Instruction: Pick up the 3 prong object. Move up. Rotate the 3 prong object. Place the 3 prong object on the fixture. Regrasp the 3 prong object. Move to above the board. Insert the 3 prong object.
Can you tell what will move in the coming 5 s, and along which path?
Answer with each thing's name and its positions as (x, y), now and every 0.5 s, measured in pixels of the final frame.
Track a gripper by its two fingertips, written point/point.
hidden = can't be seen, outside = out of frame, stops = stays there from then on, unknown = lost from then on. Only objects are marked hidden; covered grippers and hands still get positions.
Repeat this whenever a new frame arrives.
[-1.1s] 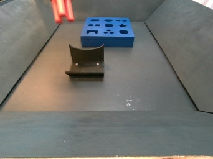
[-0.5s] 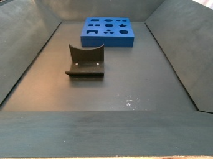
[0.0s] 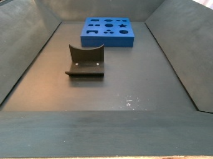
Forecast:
red three-prong object: hidden hidden hidden hidden hidden hidden hidden (114, 2) (114, 6) (112, 11) (110, 15)
gripper: outside outside outside outside outside outside outside outside outside (109, 6)/(114, 8) (109, 10)/(114, 13)

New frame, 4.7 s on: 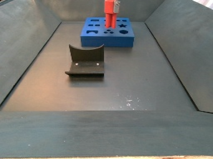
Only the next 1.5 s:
red three-prong object: (111, 13) (110, 17) (110, 19) (111, 21)
gripper: (109, 8)/(114, 11) (109, 12)/(113, 15) (107, 14)/(111, 18) (110, 17)/(114, 20)

